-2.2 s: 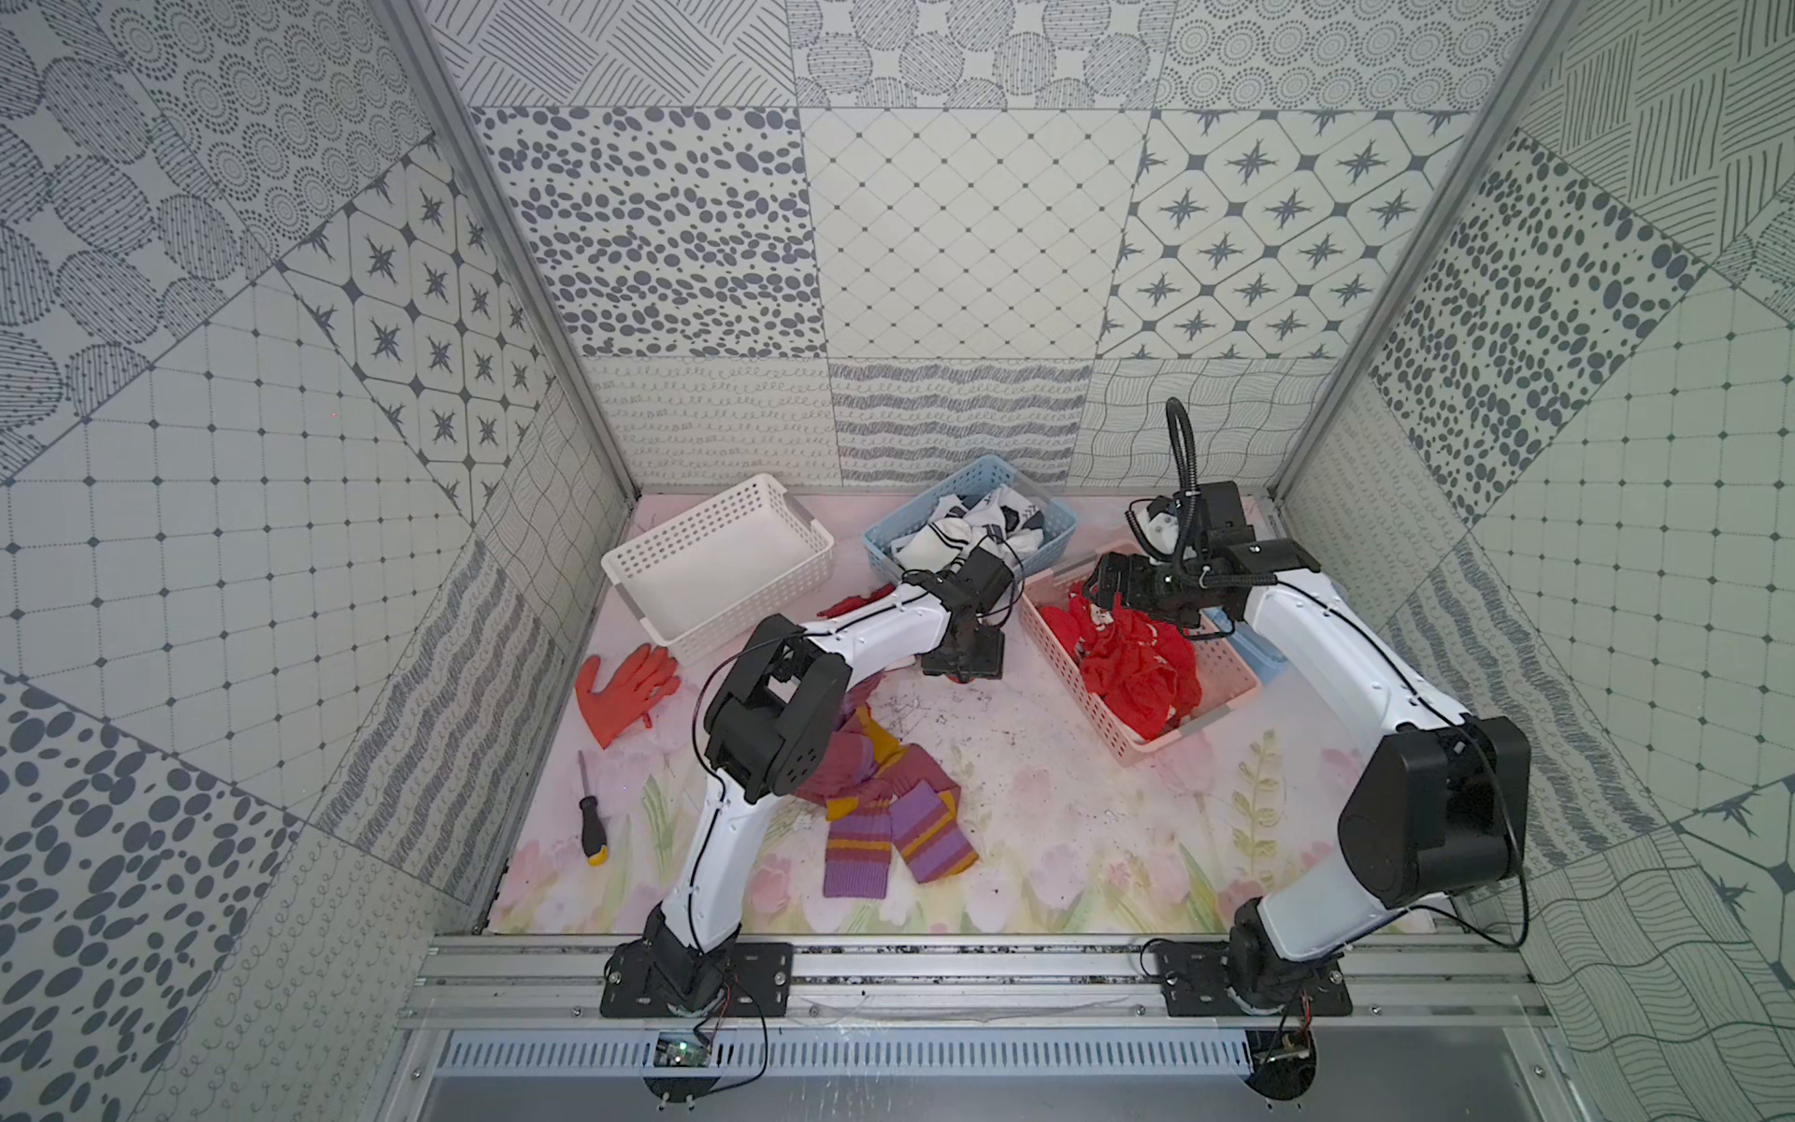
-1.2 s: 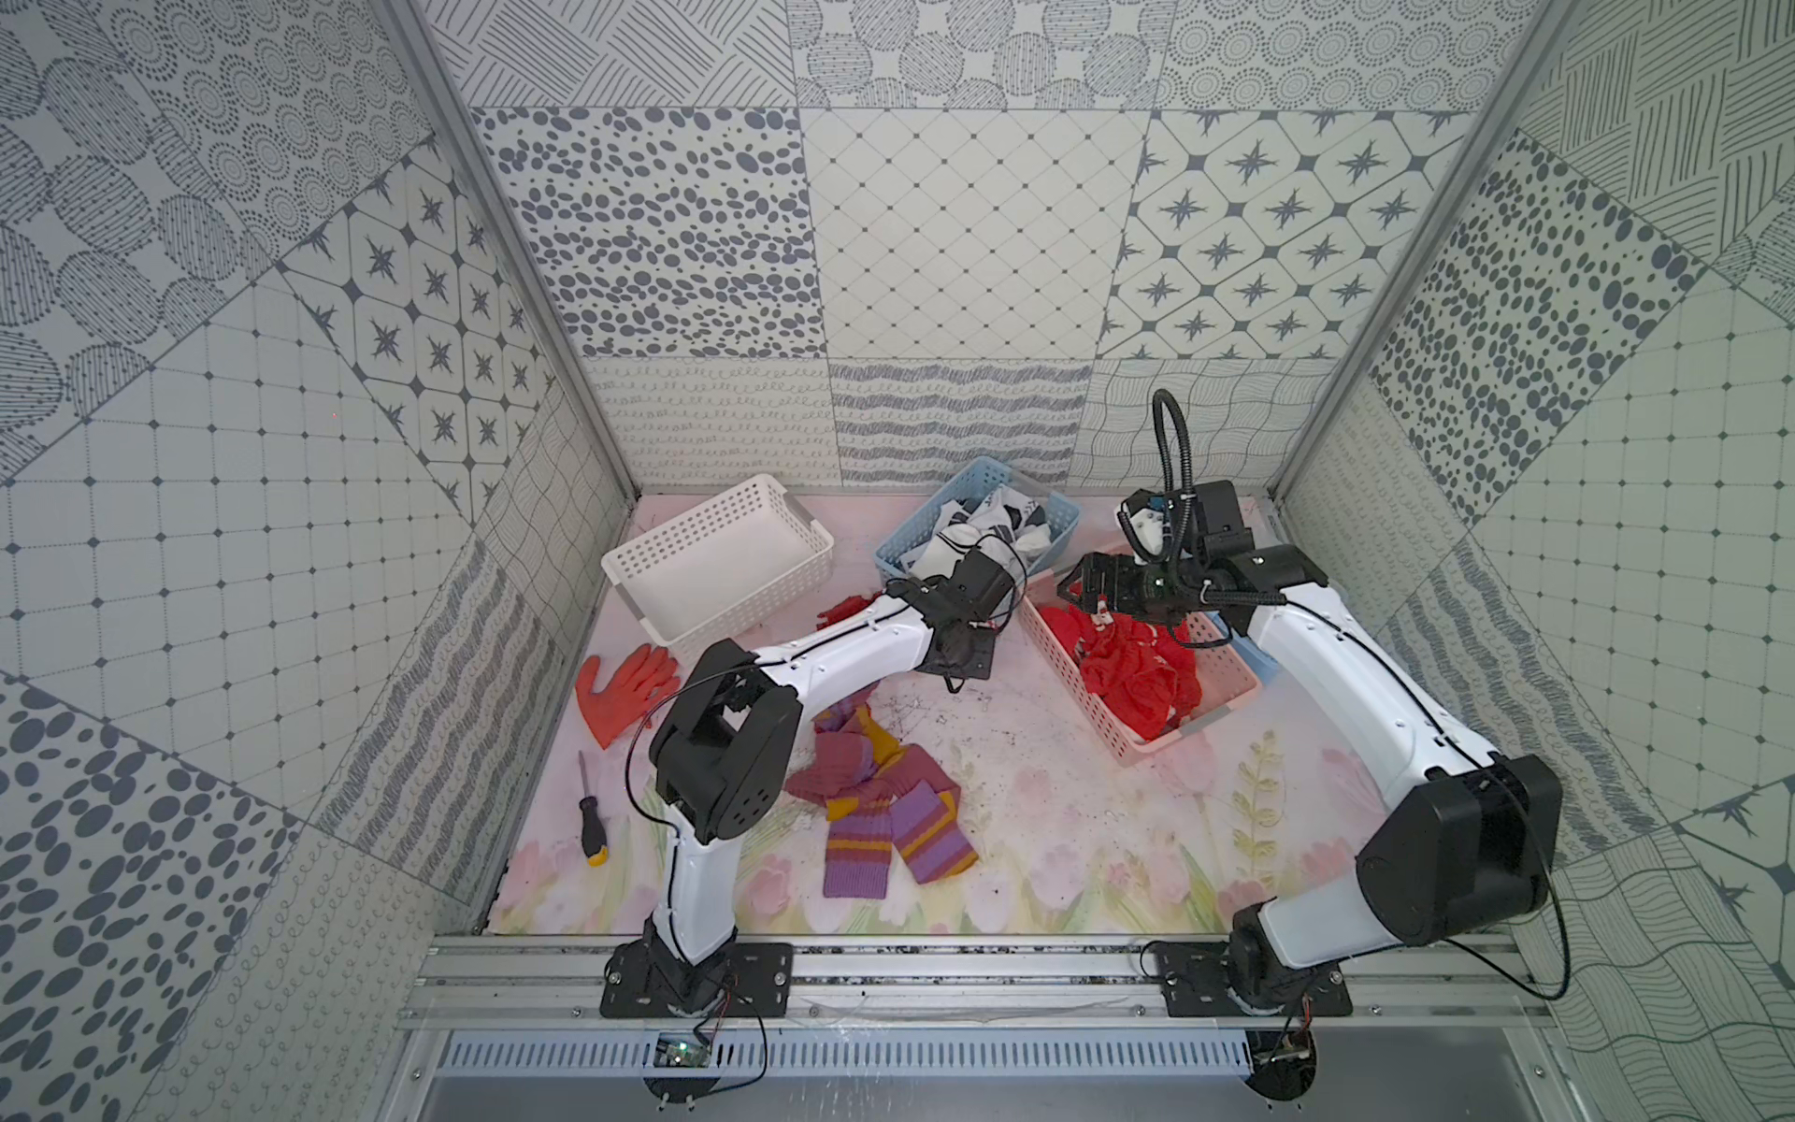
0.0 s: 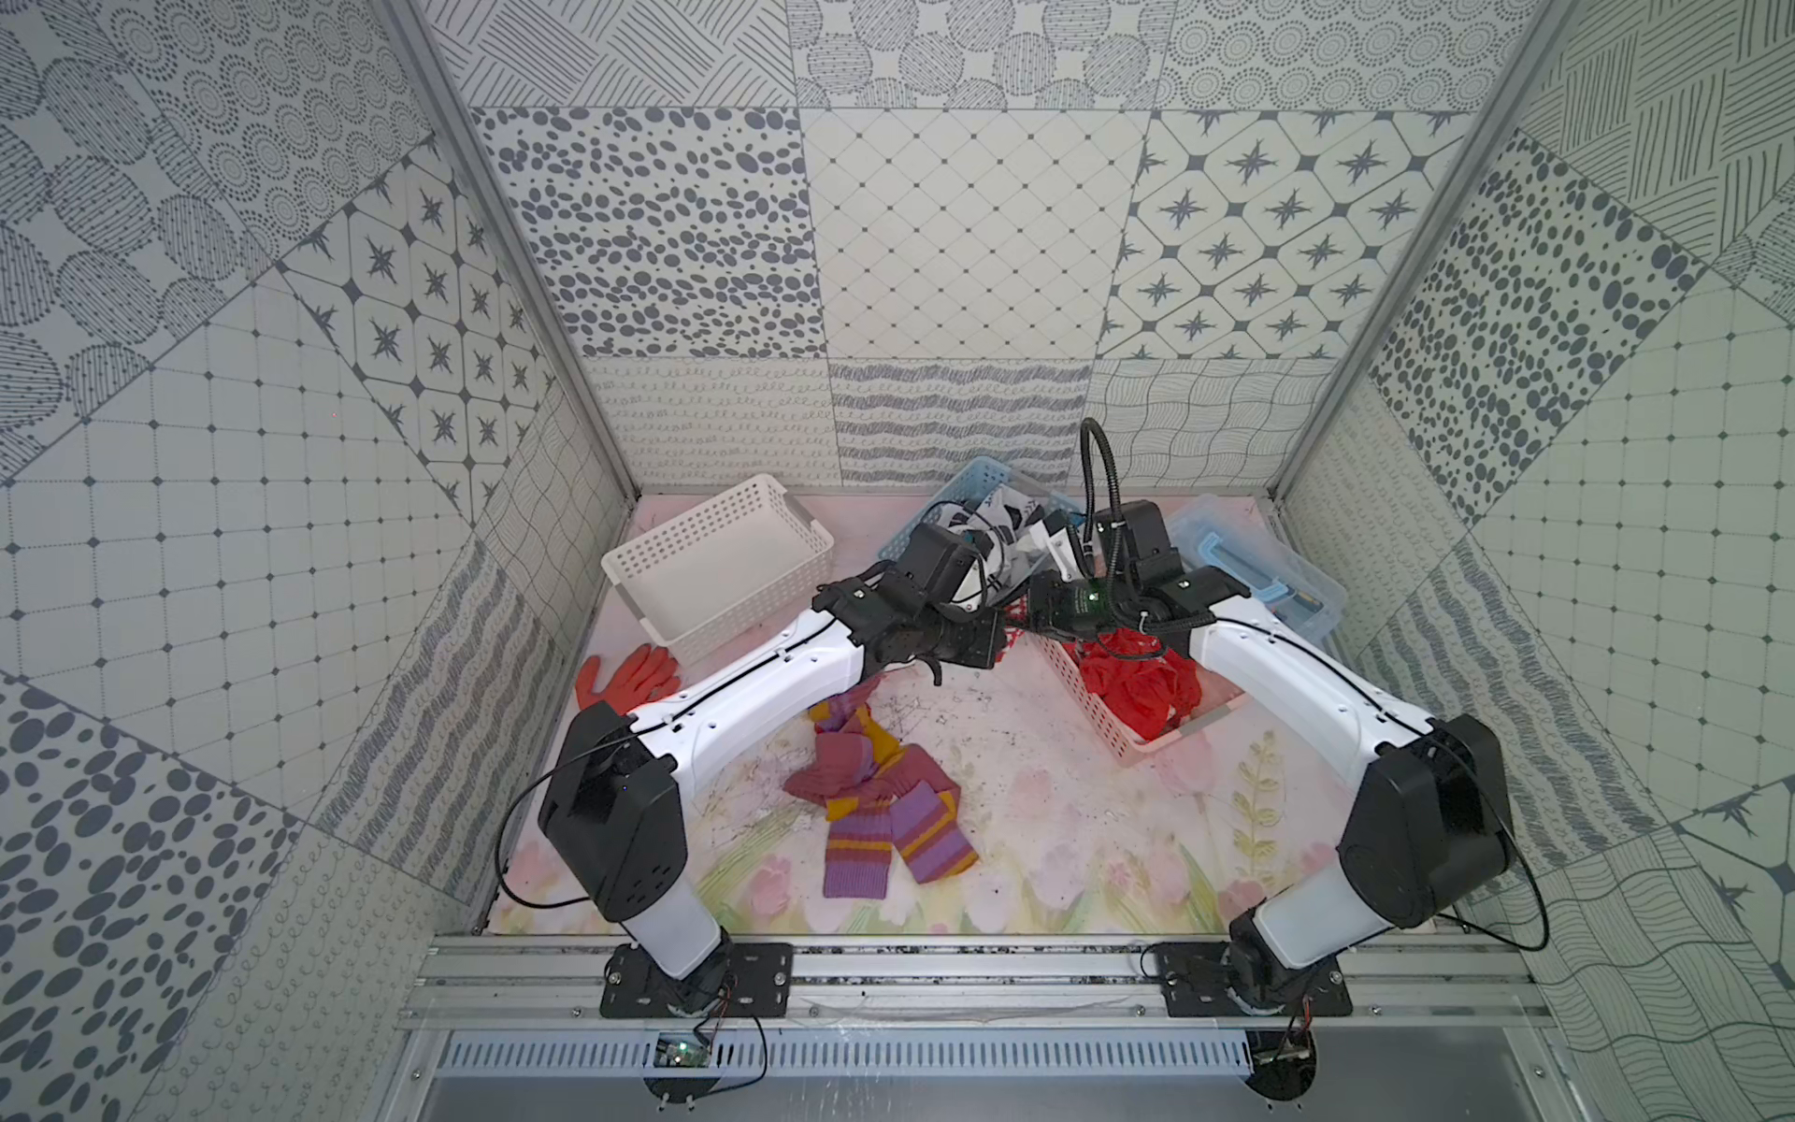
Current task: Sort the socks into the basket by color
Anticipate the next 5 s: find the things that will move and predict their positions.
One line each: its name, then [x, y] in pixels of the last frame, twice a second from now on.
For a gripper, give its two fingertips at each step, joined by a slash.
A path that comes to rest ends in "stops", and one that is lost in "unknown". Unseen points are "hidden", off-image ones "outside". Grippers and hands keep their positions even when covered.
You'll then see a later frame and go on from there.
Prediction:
red patterned sock: [1010, 620] [1010, 622] [1066, 598] [1094, 604] [1107, 619] [1107, 630] [1114, 637] stops
purple striped sock: [839, 701] [839, 701] [839, 701] [839, 701] [839, 701] [839, 701] [838, 701] [835, 699] [827, 668] [791, 588] [739, 541]
robot's left gripper: [1002, 641]/[1004, 641] [974, 633]/[1009, 638] [931, 640]/[968, 641] [917, 657]/[955, 654] [896, 662]/[938, 656] [856, 682]/[904, 677] [827, 693]/[875, 689] [849, 679]/[851, 679] [840, 637]/[842, 637] [789, 551]/[791, 551] [714, 472]/[716, 472]
robot's right gripper: [991, 613]/[1006, 618] [1008, 607]/[1010, 607] [1059, 577]/[1060, 578] [1137, 552]/[1138, 553] [1132, 642]/[1134, 644] [1102, 639]/[1151, 664] [1094, 606]/[1153, 626] [1081, 592]/[1142, 610] [1070, 584]/[1130, 600] [1047, 589]/[1105, 602] [1023, 585]/[1079, 596]

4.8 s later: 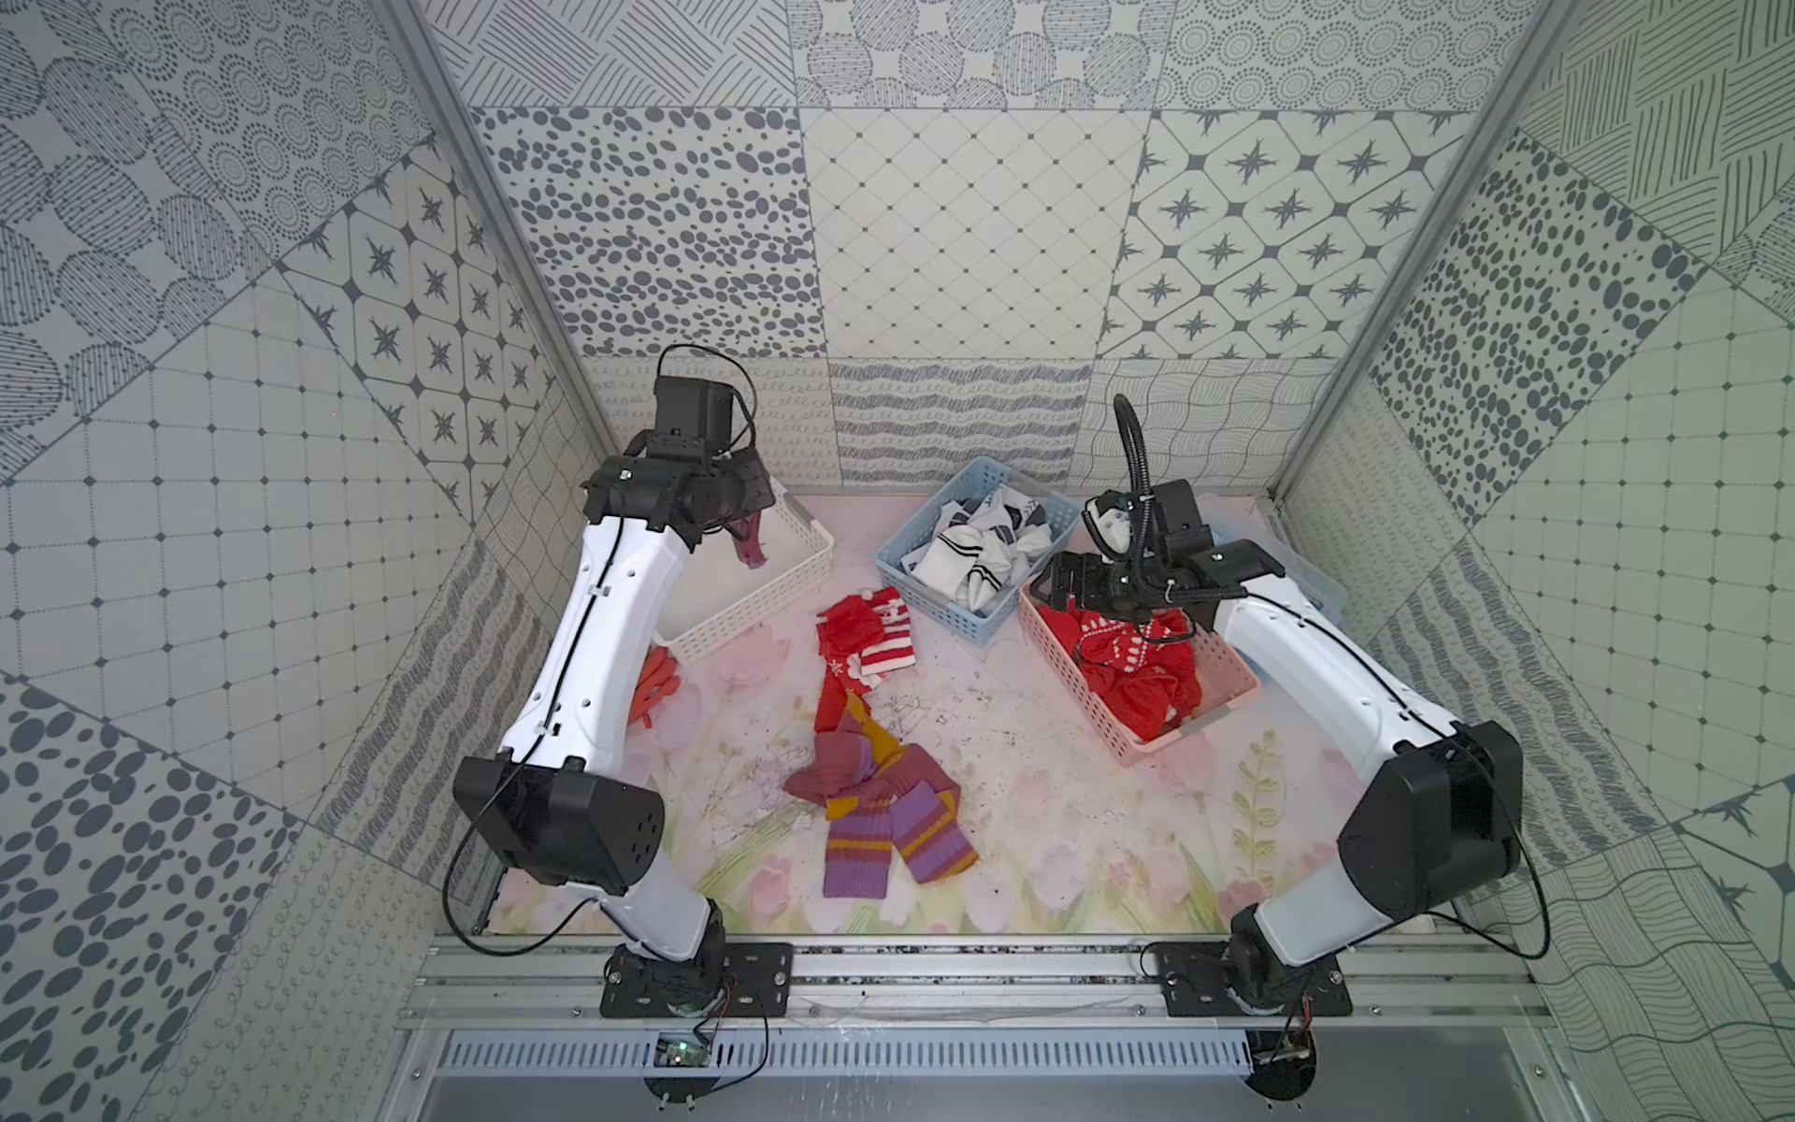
purple striped sock: [749, 533] [724, 554] [713, 568] [720, 571] stops
purple striped sock: [839, 760] [839, 760] [839, 760] [839, 760] [839, 760] [839, 760] [839, 760] [839, 760] [839, 760] [843, 756] [846, 687]
purple striped sock: [869, 827] [869, 827] [869, 827] [869, 827] [869, 827] [869, 827] [869, 827] [869, 827] [869, 827] [867, 825] [871, 787]
robot's left gripper: [739, 490]/[741, 489] [707, 500]/[708, 499] [732, 570]/[733, 569] [725, 571]/[756, 560] [771, 579]/[806, 570] [832, 704]/[870, 699] [826, 762]/[860, 757] [834, 765]/[835, 765] [803, 768]/[845, 759] [824, 766]/[826, 766] [837, 701]/[839, 700]
robot's right gripper: [1032, 589]/[1088, 600] [1015, 582]/[1070, 593] [1007, 576]/[1062, 587] [999, 578]/[1053, 589] [975, 592]/[1031, 598] [954, 630]/[1009, 630] [953, 639]/[1009, 638] [949, 644]/[1005, 642] [942, 646]/[999, 644] [945, 648]/[1002, 646] [932, 654]/[988, 649]

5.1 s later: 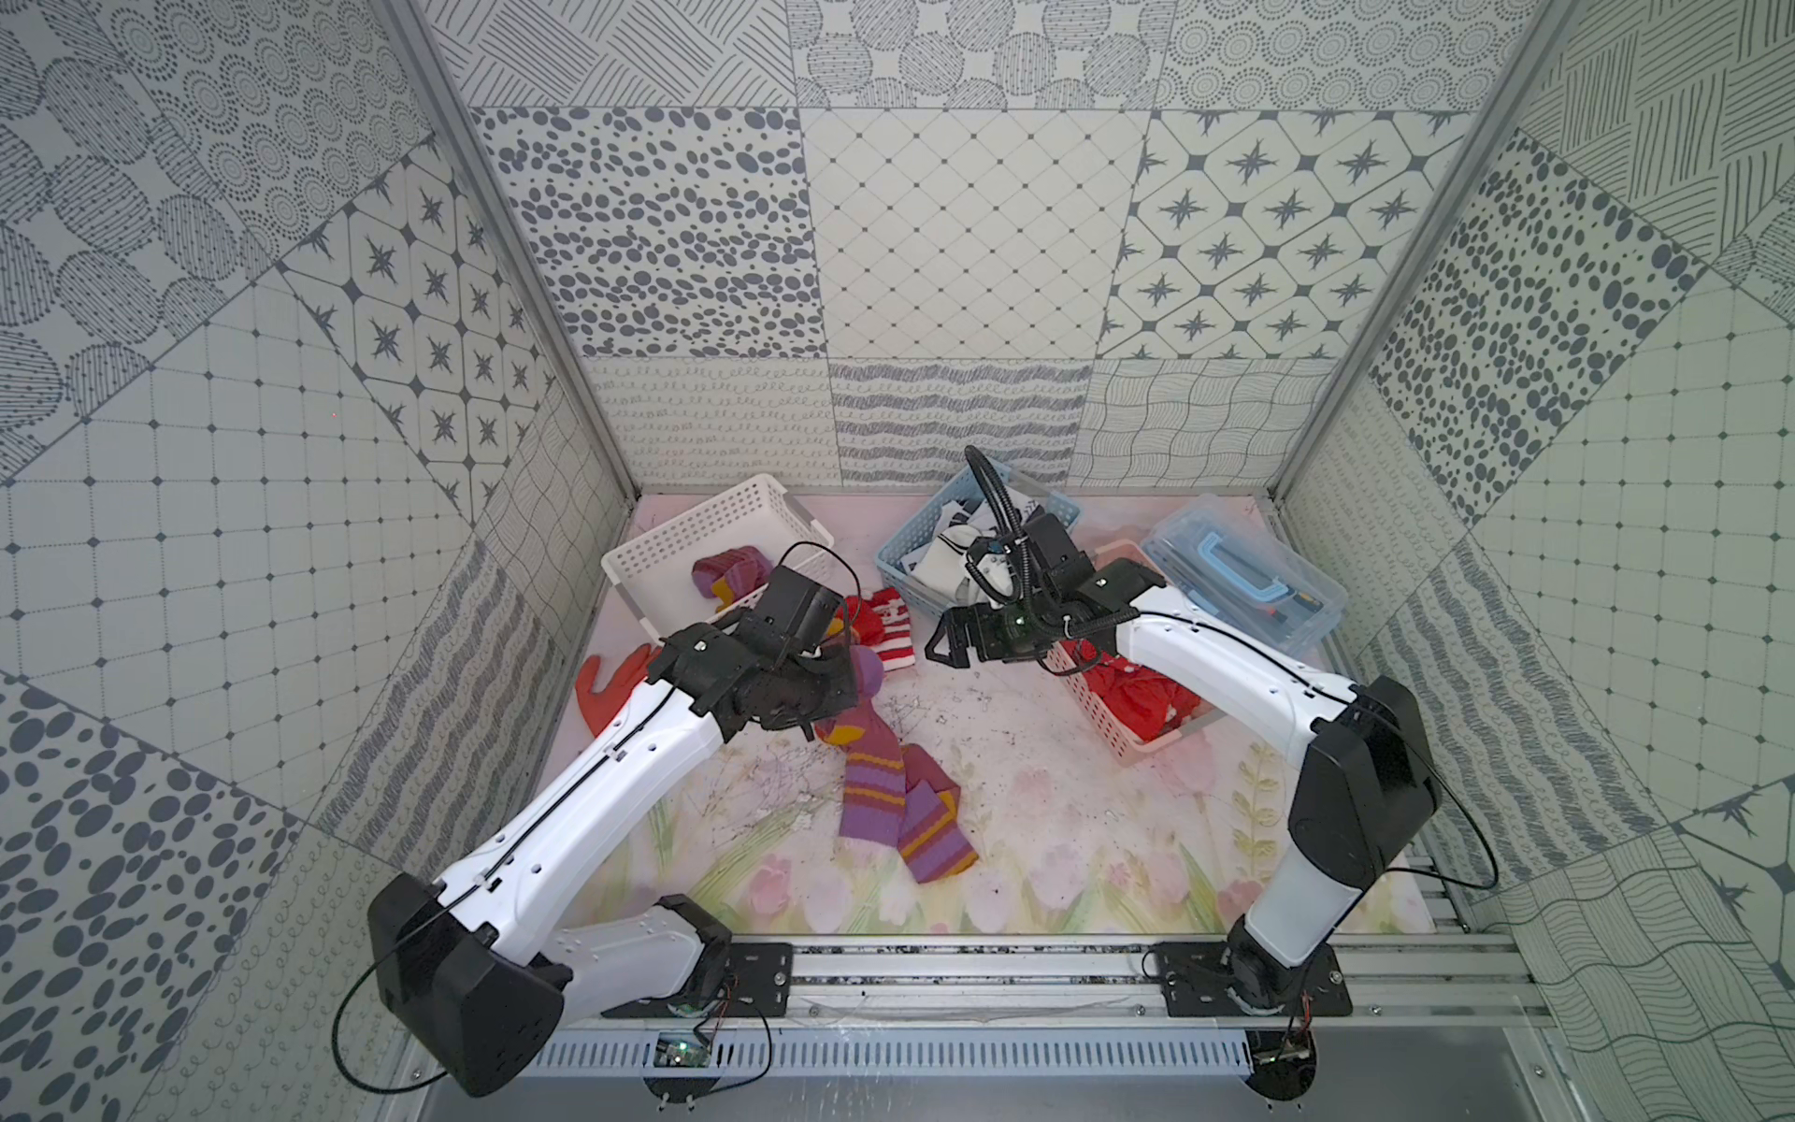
purple striped sock: [847, 670] [849, 700] [850, 718] [850, 726] [850, 734] [848, 742] [851, 747] [866, 717] [853, 633] [801, 549] [762, 521]
purple striped sock: [872, 777] [878, 781] [883, 781] [887, 778] [893, 773] [902, 762] [911, 755] stops
robot's left gripper: [837, 693]/[839, 692] [852, 701]/[854, 700] [863, 703]/[864, 702] [836, 720]/[878, 698] [827, 751]/[871, 730] [808, 770]/[858, 751] [817, 785]/[843, 777] [839, 763]/[841, 762] [835, 663]/[838, 662] [765, 560]/[768, 558] [734, 528]/[736, 527]
robot's right gripper: [926, 654]/[981, 650] [880, 724]/[923, 710] [867, 737]/[894, 722] [902, 738]/[903, 737] [909, 723]/[911, 722] [932, 713]/[934, 712] [941, 711]/[943, 711] [947, 708]/[948, 708] [946, 703]/[948, 703] [941, 695]/[943, 694] [931, 688]/[933, 687]

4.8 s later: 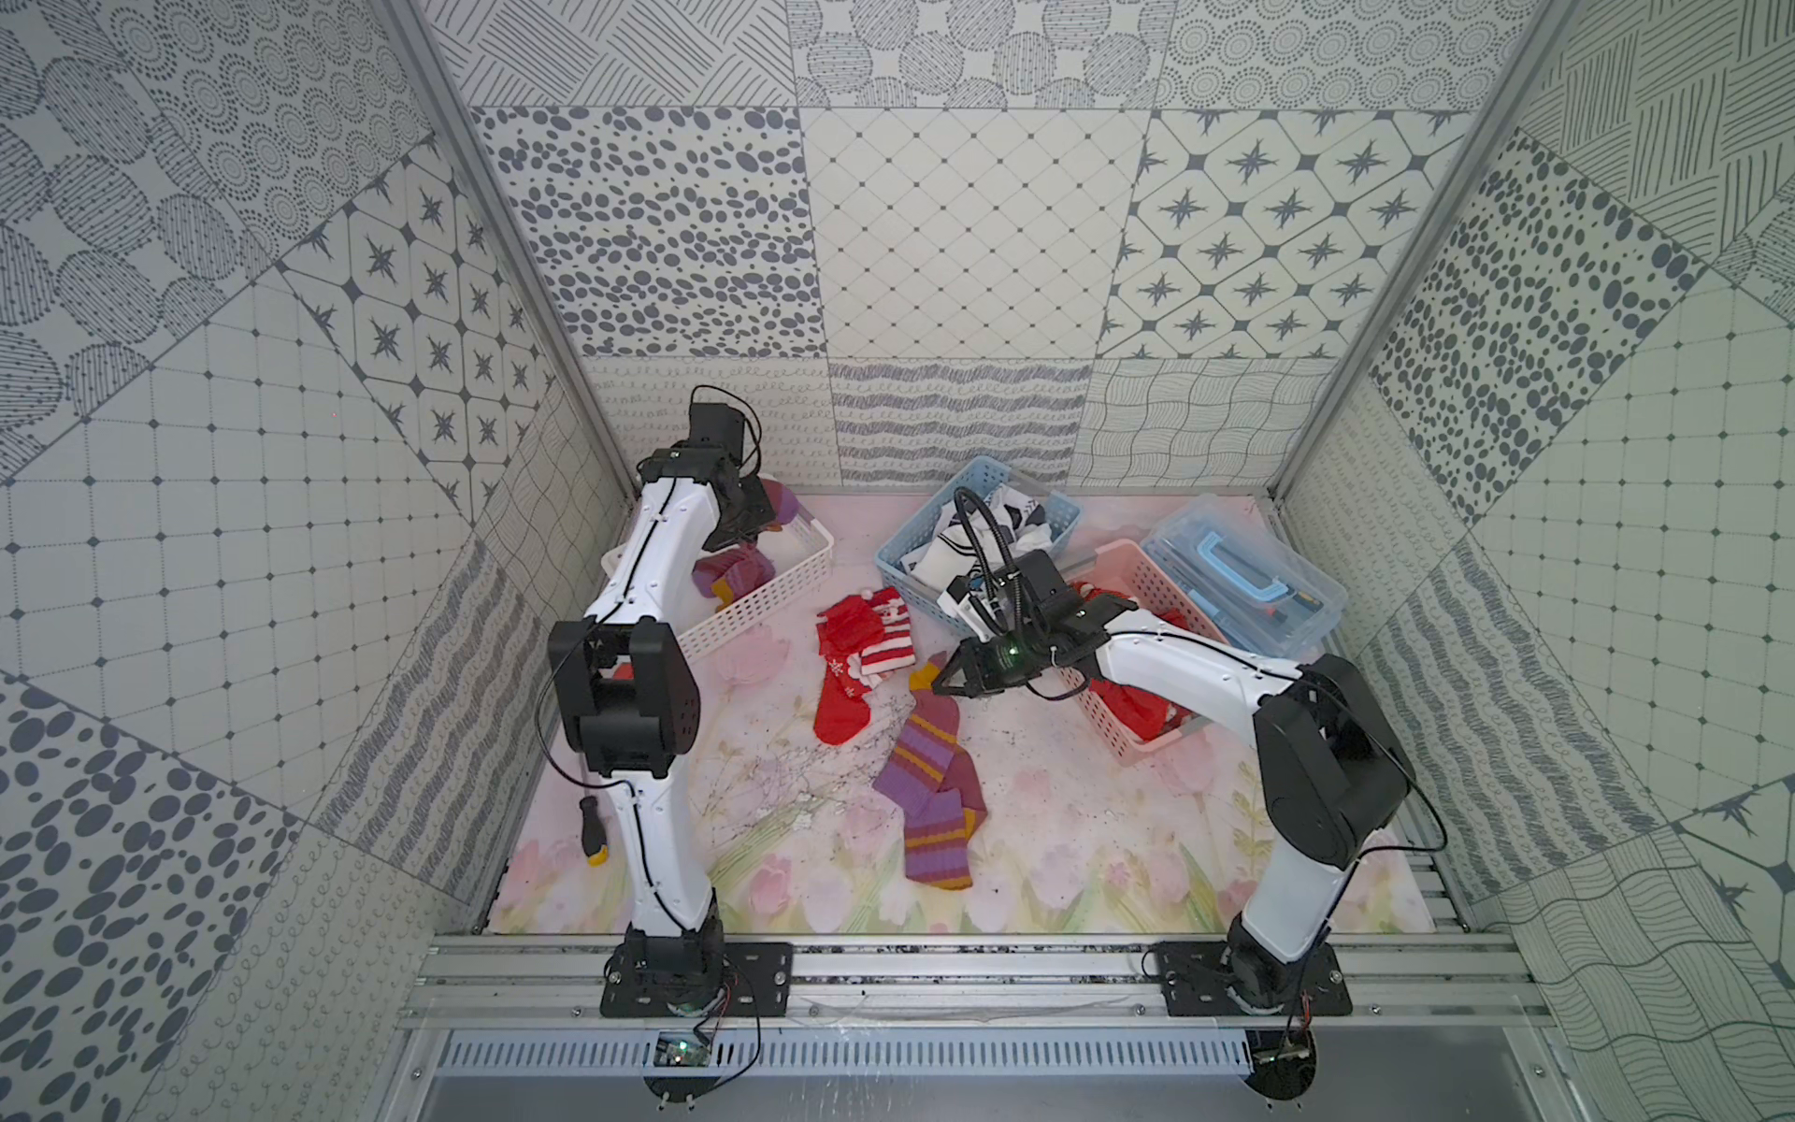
purple striped sock: [768, 511] [754, 533] [748, 564] stops
purple striped sock: [917, 743] [917, 741] [914, 735] [912, 717] [896, 692] [886, 688] [883, 669] [884, 647] [882, 640] [841, 616] [750, 581]
robot's left gripper: [748, 530]/[750, 529] [734, 547]/[736, 546] [722, 575]/[756, 560] [764, 565]/[803, 551] [838, 652]/[879, 644] [859, 672]/[899, 672] [873, 667]/[915, 674] [867, 645]/[885, 648] [877, 644]/[880, 644] [854, 599]/[857, 599] [745, 530]/[748, 529]
robot's right gripper: [935, 688]/[937, 688] [930, 688]/[931, 688] [927, 683]/[929, 683] [918, 666]/[920, 666] [898, 650]/[900, 650] [885, 647]/[887, 648] [877, 633]/[878, 634] [876, 630]/[876, 631] [872, 621]/[877, 631] [907, 588]/[922, 620] [924, 603]/[946, 629]

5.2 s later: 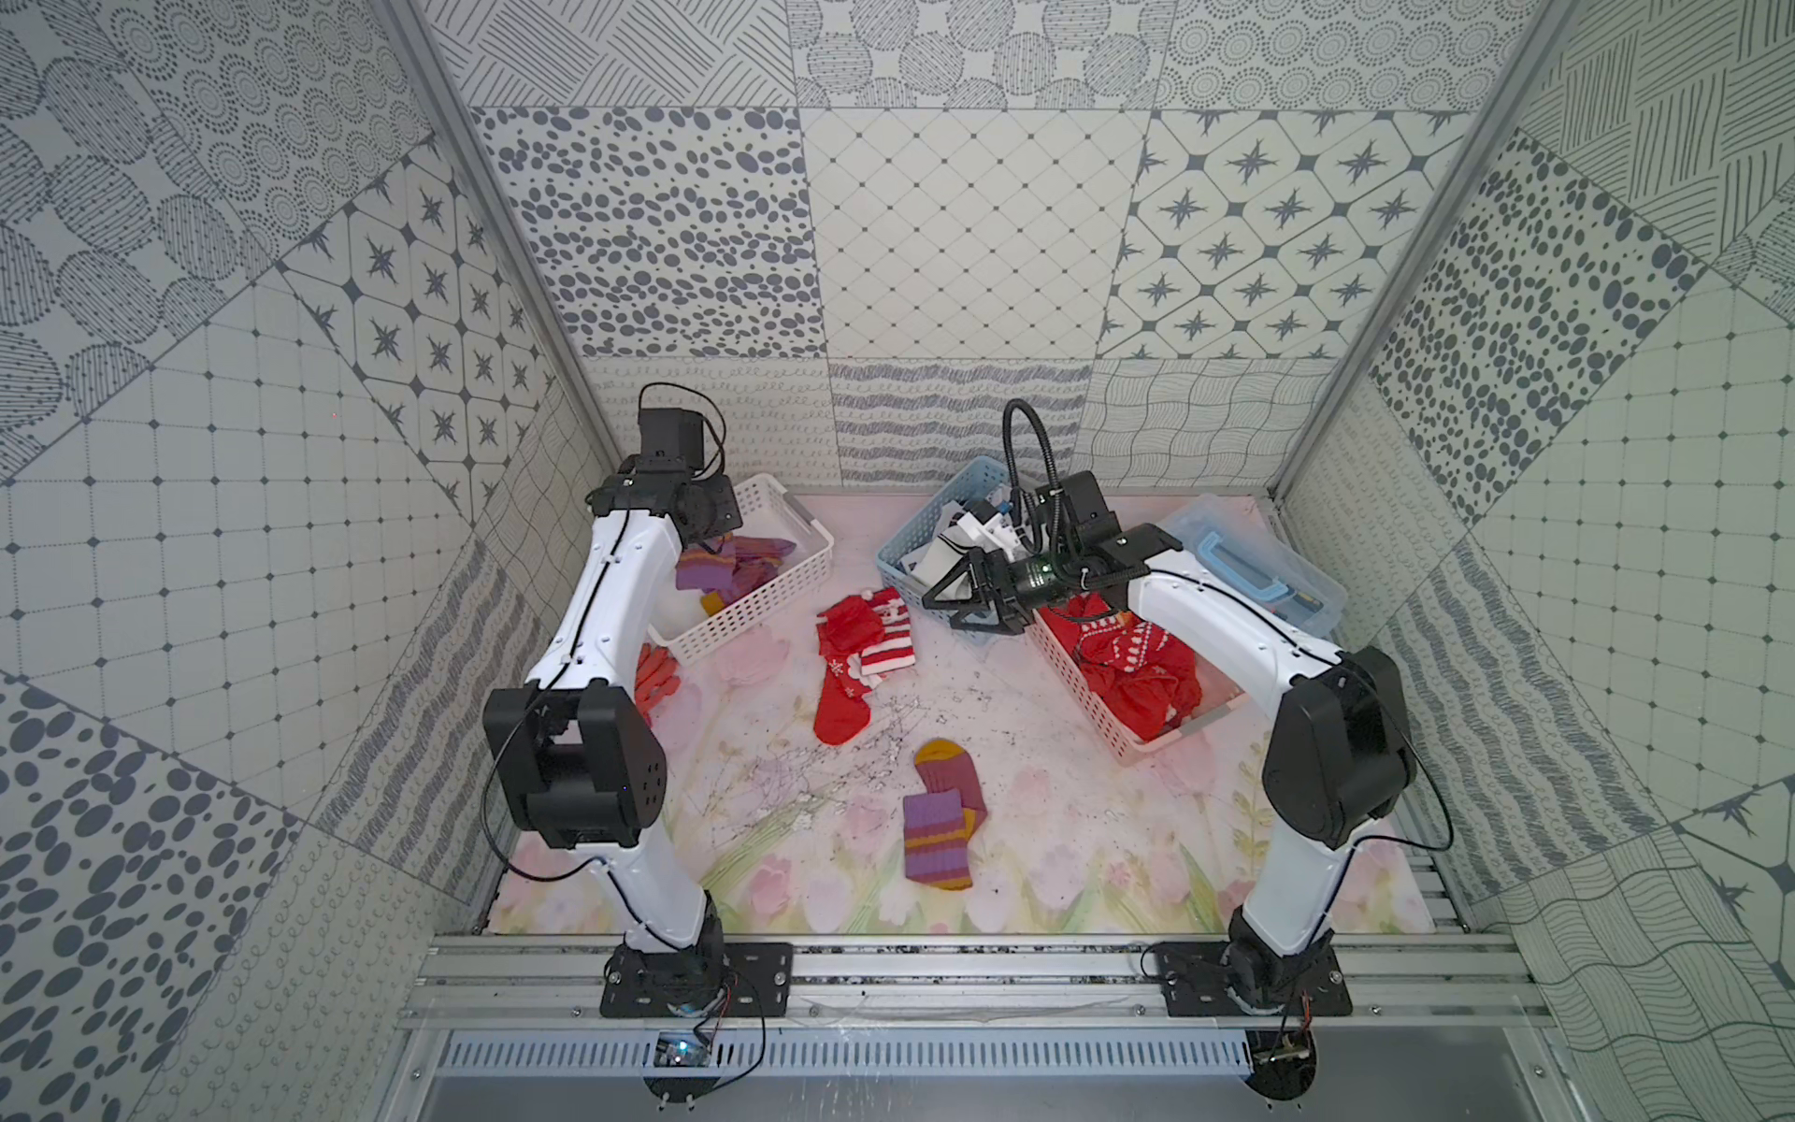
purple striped sock: [942, 816] [942, 816] [942, 816] [942, 819] [943, 821] [948, 815] [950, 798] [932, 702] [917, 630] [912, 610] [907, 604]
robot's left gripper: [707, 516]/[709, 515] [686, 554]/[688, 554] [702, 599]/[730, 592] [695, 586]/[751, 567] [687, 555]/[742, 533] [700, 579]/[756, 553] [747, 602]/[804, 581] [820, 644]/[878, 635] [871, 660]/[930, 662] [893, 641]/[940, 645] [922, 625]/[925, 625]
robot's right gripper: [925, 603]/[951, 624] [922, 633]/[958, 648] [903, 703]/[949, 694] [919, 785]/[967, 759] [924, 816]/[971, 776] [949, 800]/[957, 792] [955, 777]/[960, 775] [924, 662]/[928, 662] [912, 611]/[915, 613] [902, 608]/[904, 611] [901, 599]/[902, 602]

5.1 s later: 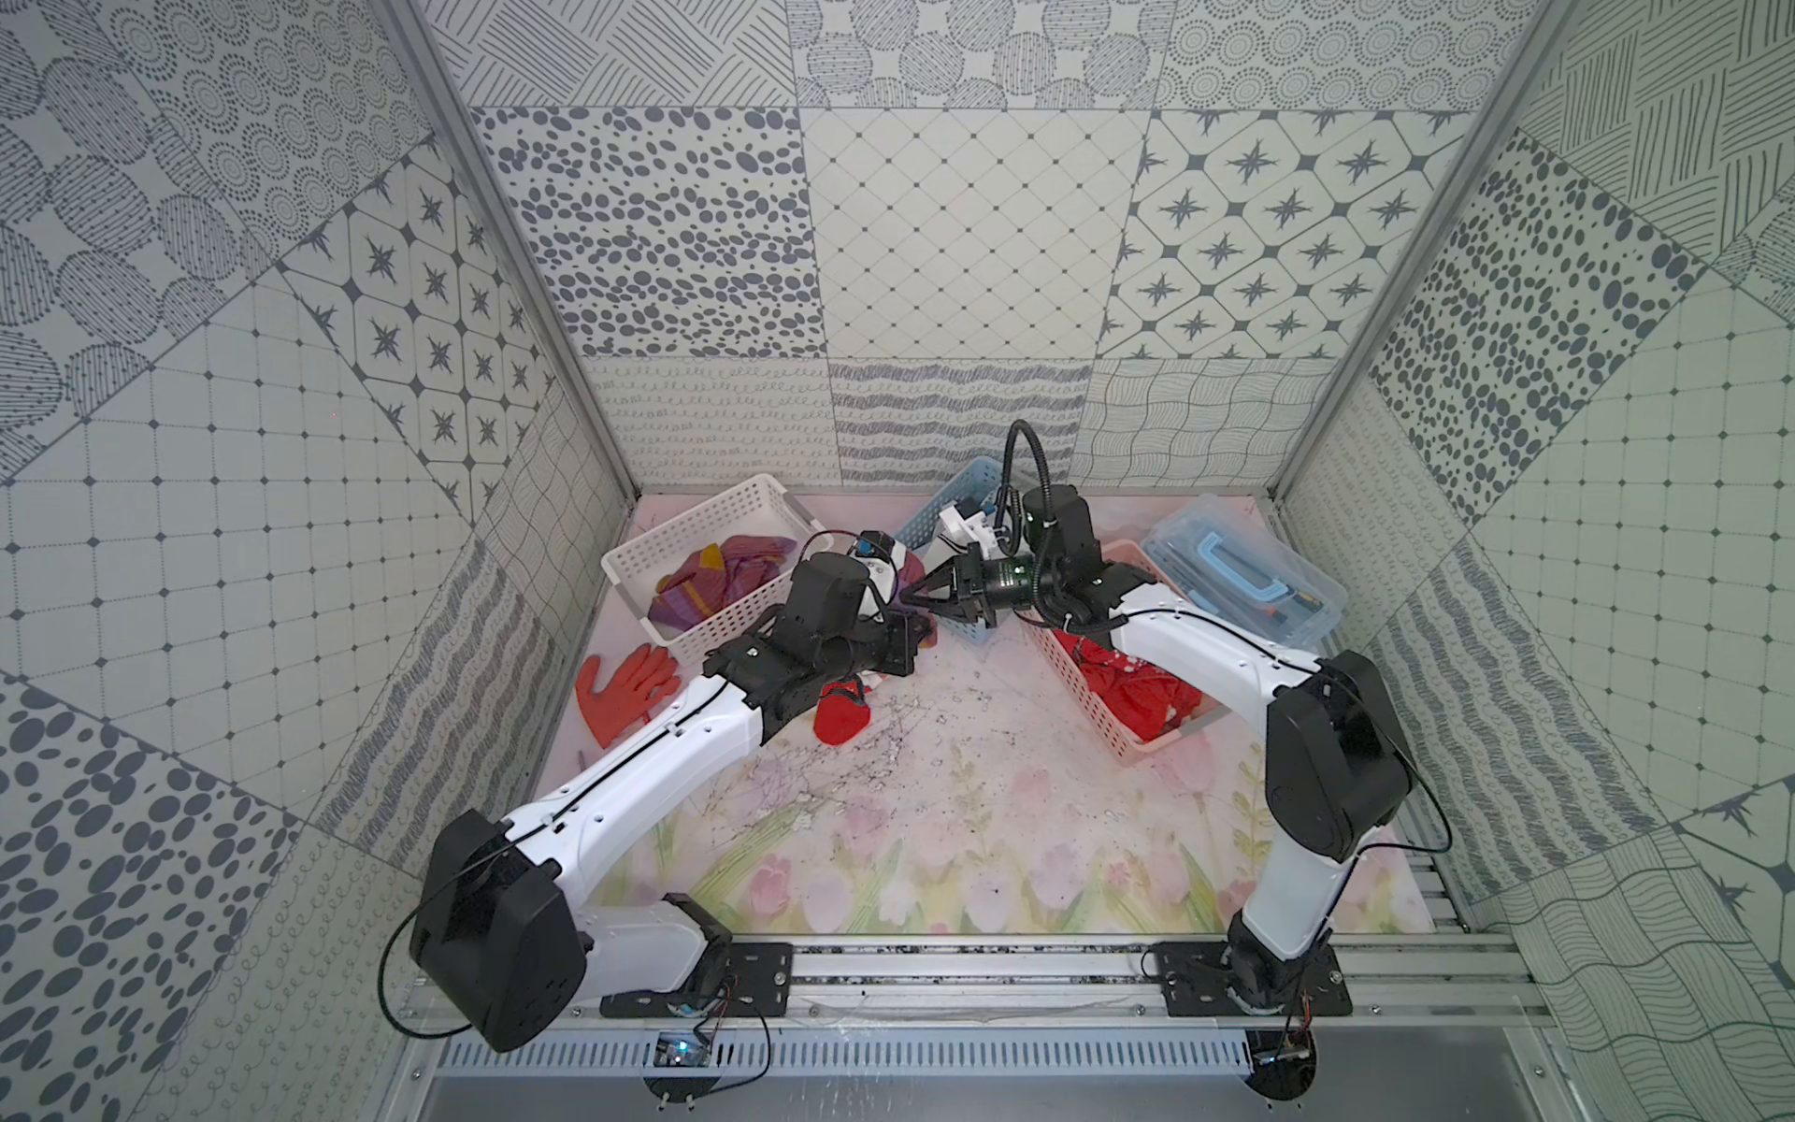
purple striped sock: [906, 603] [886, 581] hidden [735, 550] [739, 565] [740, 572] [740, 567] [740, 567] hidden hidden [746, 555]
plain red sock: hidden hidden [850, 620] [850, 620] [850, 620] [850, 620] [850, 620] [845, 625] [849, 623] [910, 591] [1015, 575]
robot's left gripper: [922, 623]/[925, 624] [899, 611]/[902, 611] [809, 566]/[812, 565] [763, 512]/[767, 512] [754, 536]/[758, 535] [750, 563]/[777, 556] [734, 540]/[777, 528] [729, 552]/[774, 535] [760, 568]/[806, 556] [802, 605]/[850, 599] [873, 636]/[920, 638]
robot's right gripper: [900, 598]/[902, 601] [913, 578]/[937, 609] [933, 611]/[971, 630] [917, 639]/[963, 643] [893, 645]/[942, 641] [882, 641]/[929, 631] [857, 630]/[889, 619] [861, 637]/[871, 633] [867, 625]/[869, 624] [927, 592]/[930, 591] [1077, 587]/[1080, 587]

